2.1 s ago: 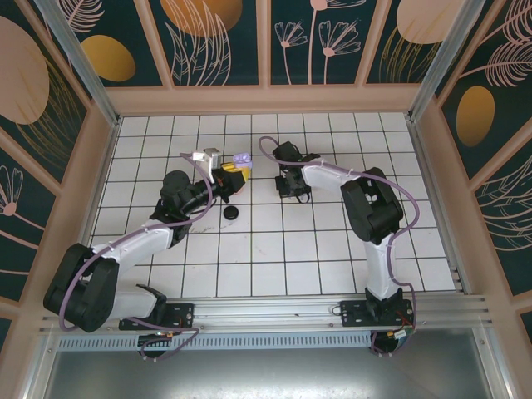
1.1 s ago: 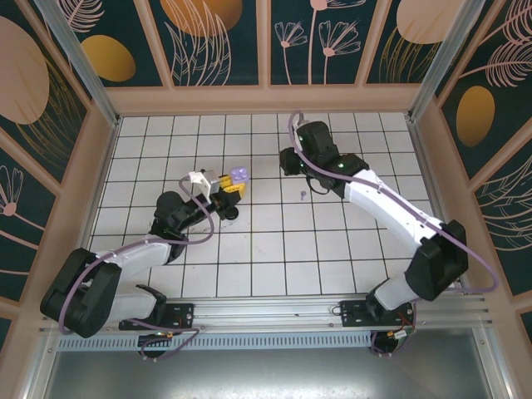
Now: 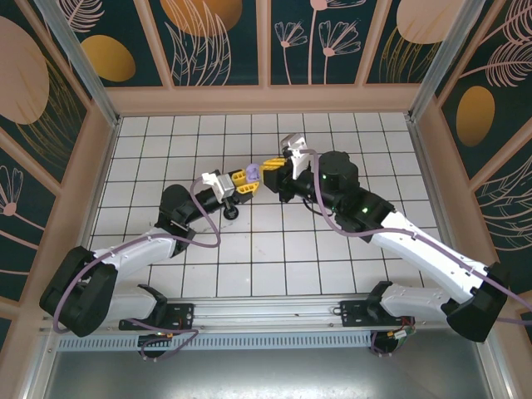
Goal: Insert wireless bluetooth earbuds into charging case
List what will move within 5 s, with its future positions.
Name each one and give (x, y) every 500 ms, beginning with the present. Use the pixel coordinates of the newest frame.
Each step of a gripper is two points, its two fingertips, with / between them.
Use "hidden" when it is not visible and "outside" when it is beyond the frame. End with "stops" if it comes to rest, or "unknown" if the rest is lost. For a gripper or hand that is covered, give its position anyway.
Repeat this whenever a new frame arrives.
robot's right gripper: (261, 167)/(264, 163) (255, 167)/(258, 164) (253, 168)/(256, 165) (254, 169)/(257, 166) (253, 174)/(255, 172) (251, 173)/(253, 171) (256, 167)/(258, 166) (260, 162)/(261, 161) (255, 164)/(256, 163) stops

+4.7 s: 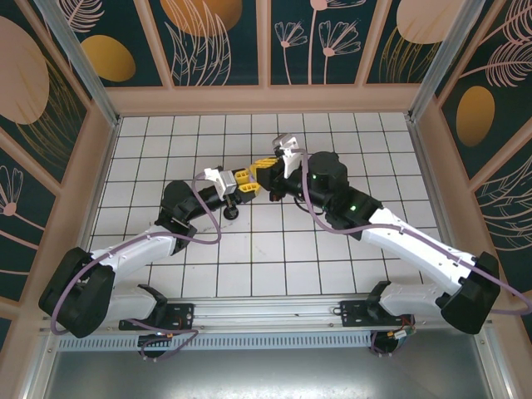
robot's right gripper: (254, 165)/(255, 164) (256, 166)/(257, 165) (255, 166)/(256, 165) (255, 167)/(256, 167) (252, 165)/(252, 164) (253, 166)/(254, 165) (250, 167)/(256, 162) (246, 169)/(258, 159) (247, 167)/(265, 155) (245, 168)/(263, 155) (244, 164)/(263, 151)

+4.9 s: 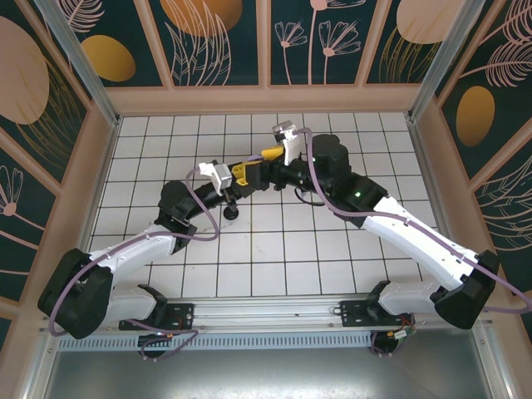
lavender charging case: (255, 165) (257, 168) (259, 171) (256, 169) (250, 164) (245, 160) (236, 153) (228, 148) stops
robot's left gripper: (258, 168)/(260, 173) (258, 168)/(261, 174) (260, 172)/(263, 178) (263, 177)/(265, 182) (258, 184)/(261, 188) (247, 162)/(251, 166) (235, 155)/(239, 157) (231, 150)/(235, 152) stops
robot's right gripper: (244, 165)/(262, 151) (252, 157)/(270, 145) (270, 164)/(280, 157) (264, 176)/(272, 170) (296, 196)/(306, 195) (295, 175)/(309, 177) (277, 160)/(290, 164) (275, 169)/(289, 171) (276, 173)/(289, 174) (276, 175)/(289, 176) (271, 168)/(284, 169)

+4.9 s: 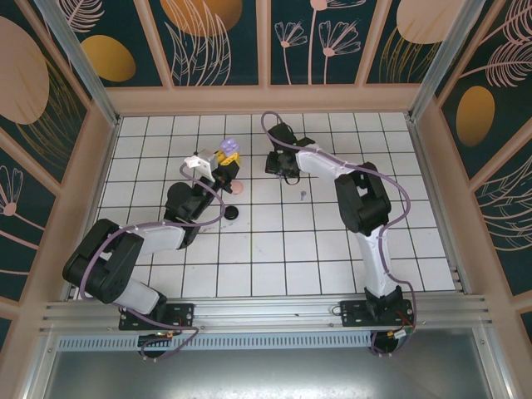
lavender charging case: (229, 147) (229, 147) (229, 147) (229, 146) (230, 147) (234, 150) (243, 160) (252, 170) (257, 175) stops
robot's left gripper: (232, 150)/(237, 152) (232, 150)/(237, 152) (232, 149)/(237, 151) (233, 149)/(237, 151) (233, 149)/(237, 151) (236, 151)/(241, 154) (239, 160)/(243, 165) (251, 178)/(254, 183) (260, 176)/(263, 182) stops
robot's right gripper: (271, 167)/(284, 169) (273, 170)/(284, 170) (274, 172)/(283, 171) (273, 173)/(281, 172) (275, 174)/(280, 174) (277, 175)/(280, 174) (286, 141)/(289, 141) (283, 143)/(286, 142) (261, 166)/(264, 165) (256, 167)/(259, 166) (257, 168)/(259, 167)

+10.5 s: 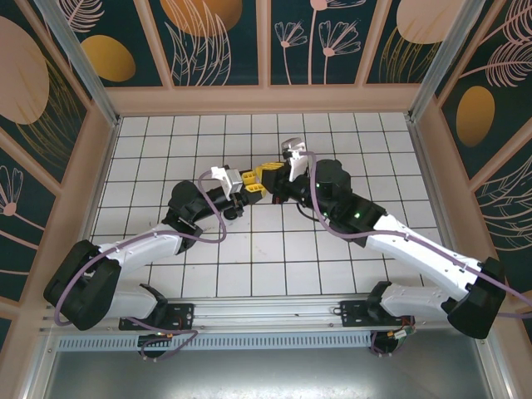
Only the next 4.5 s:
robot's right gripper: (260, 168)/(261, 167) (262, 172)/(263, 171) (261, 171)/(262, 171) (264, 170)/(265, 169) (264, 168)/(265, 167) (266, 166)/(266, 165) (264, 166)/(265, 166) (264, 168)/(265, 167) (264, 170)/(265, 170) (258, 158)/(278, 147)

